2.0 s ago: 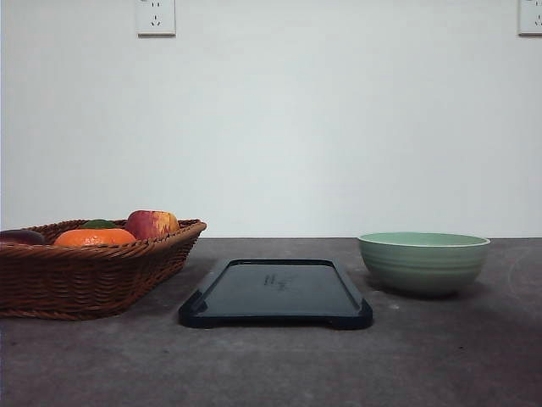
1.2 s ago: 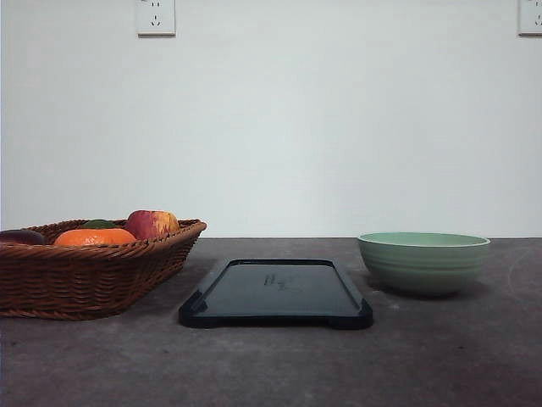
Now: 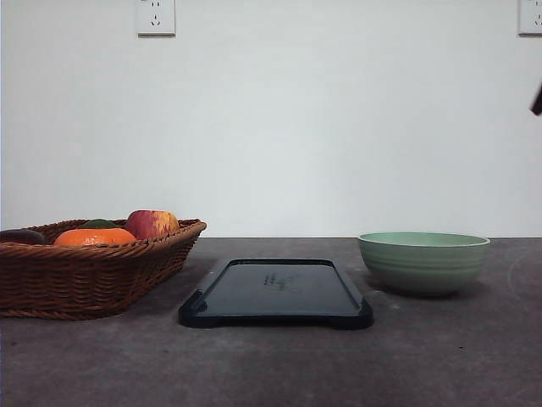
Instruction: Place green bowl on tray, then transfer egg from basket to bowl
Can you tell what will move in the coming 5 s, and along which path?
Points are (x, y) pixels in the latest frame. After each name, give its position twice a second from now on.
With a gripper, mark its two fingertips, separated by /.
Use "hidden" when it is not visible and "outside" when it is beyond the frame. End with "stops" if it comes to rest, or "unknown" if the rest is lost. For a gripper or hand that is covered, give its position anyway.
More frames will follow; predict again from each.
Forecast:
green bowl: (423, 264) (423, 264) (423, 264) (423, 264) (426, 264) (432, 265) (369, 199) (294, 201) (281, 240) (276, 254) (275, 255)
robot's left gripper: outside outside/(12, 44) outside/(12, 44) outside/(19, 36) outside/(19, 36) outside/(19, 36) outside/(21, 40) outside/(25, 56) outside/(25, 56) outside/(23, 58) outside/(20, 61)
robot's right gripper: (521, 108)/outside (517, 115)/outside (467, 165)/(509, 179) (449, 210)/(485, 219) (470, 254)/(483, 257) (481, 255)/(482, 255) (413, 180)/(414, 180) (332, 195)/(333, 195) (314, 238)/(314, 238) (310, 241)/(329, 245) (308, 178)/(326, 183)

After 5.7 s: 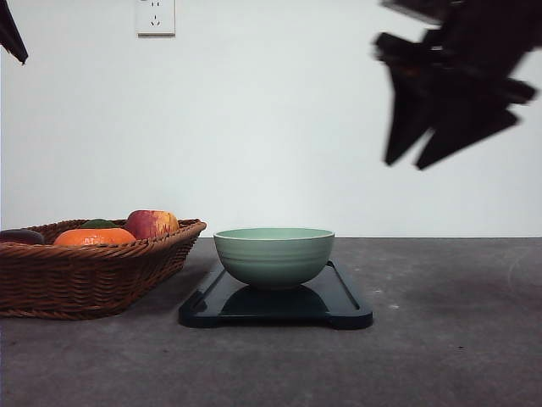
brown egg: hidden hidden hidden hidden hidden hidden hidden (124, 224) (192, 188) (261, 152) (271, 207)
robot's left gripper: outside/(21, 61) (30, 105)/(62, 88) (91, 151)/(120, 142) (93, 211)/(130, 207) (97, 256)/(134, 253) (106, 267)/(127, 266) (107, 267)/(118, 266) (110, 196)/(121, 194) (195, 119)/(204, 113) (272, 156)/(284, 151) (278, 224)/(290, 221)
robot's right gripper: (386, 163)/(407, 167) (507, 137)/(534, 142) (523, 122)/outside (524, 122)/outside (524, 122)/outside (524, 121)/outside (524, 121)/outside (524, 121)/outside (524, 122)/outside (524, 122)/outside (531, 127)/outside

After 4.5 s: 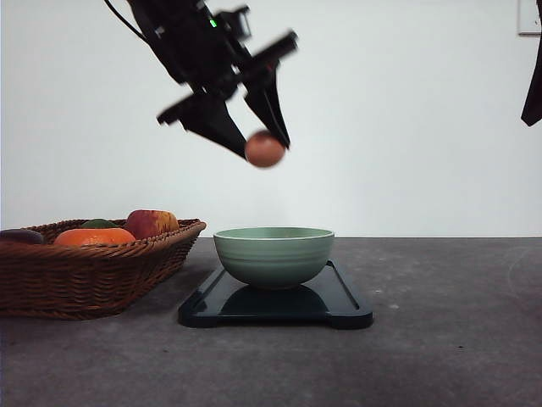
brown egg: (265, 149) (271, 211) hidden hidden hidden hidden hidden hidden hidden hidden hidden
robot's left gripper: (272, 156)/(284, 151) (278, 224)/(290, 221) (278, 260)/(290, 257) (274, 267)/(294, 264) (271, 265)/(302, 260) (268, 204)/(299, 196) (219, 104)/(252, 92) (64, 123)/(100, 111) outside outside outside
robot's right gripper: (524, 122)/outside (531, 127)/outside (531, 127)/outside (531, 127)/outside (531, 127)/outside outside (538, 133)/outside (507, 107)/(534, 110) (470, 81)/(493, 86) (480, 87)/(481, 87) (477, 83)/(478, 84)

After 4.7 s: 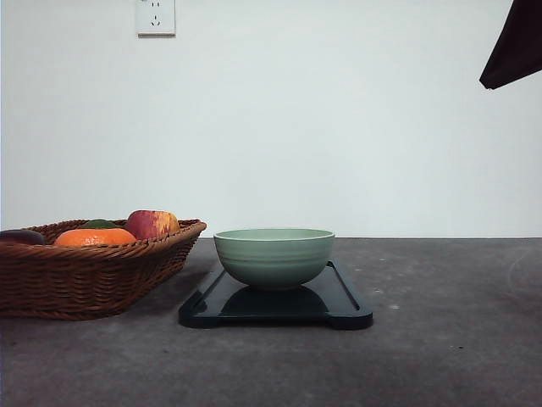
robot's right gripper: (477, 83)/(478, 84) (477, 83)/(479, 84) (477, 83)/(478, 83) (477, 83)/(478, 83) (492, 83)/(494, 83) outside outside stops

